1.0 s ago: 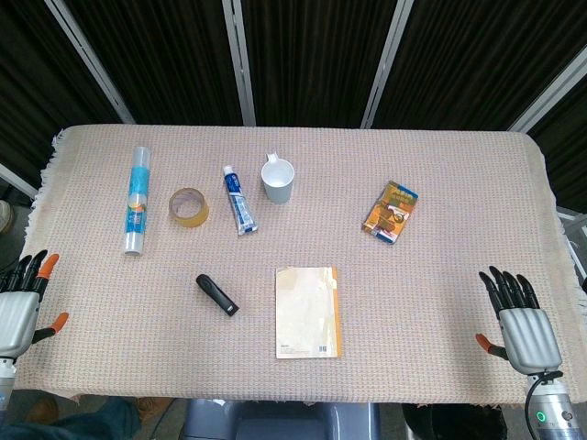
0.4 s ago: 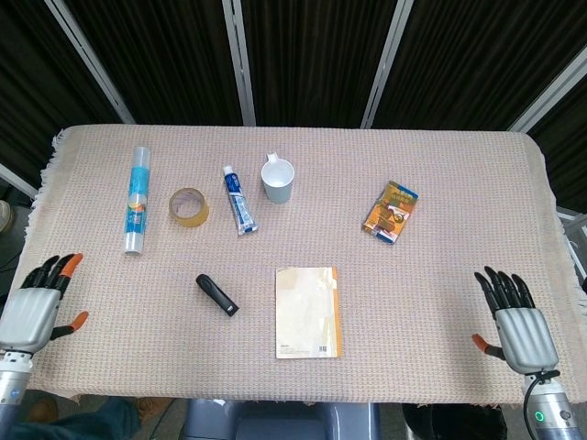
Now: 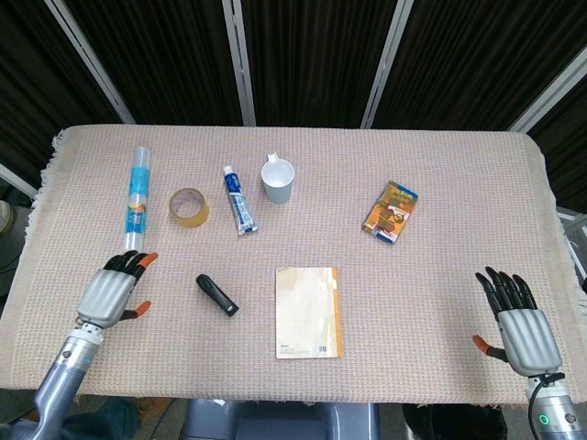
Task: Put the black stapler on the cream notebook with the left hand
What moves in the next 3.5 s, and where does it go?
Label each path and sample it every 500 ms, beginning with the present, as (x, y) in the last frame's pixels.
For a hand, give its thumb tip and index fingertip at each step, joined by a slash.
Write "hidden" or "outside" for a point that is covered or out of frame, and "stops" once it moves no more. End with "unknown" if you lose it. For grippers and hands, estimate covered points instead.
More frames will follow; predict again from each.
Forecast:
black stapler: (217, 294) (217, 294) (217, 294) (218, 299) (235, 300) (287, 296) (308, 298) (312, 298)
left robot hand: (149, 302)/(156, 255) (201, 298)/(216, 256) (216, 303)/(228, 278) (217, 307)/(220, 291) (233, 308)/(235, 293) (284, 305)/(289, 290) (303, 304)/(310, 290) (301, 304)/(326, 264)
right robot hand: (474, 337)/(477, 274) (483, 334)/(490, 270) (491, 331)/(504, 267) (490, 333)/(502, 269) (486, 335)/(497, 270) (509, 329)/(533, 265) (525, 324)/(557, 259) (529, 324)/(562, 259)

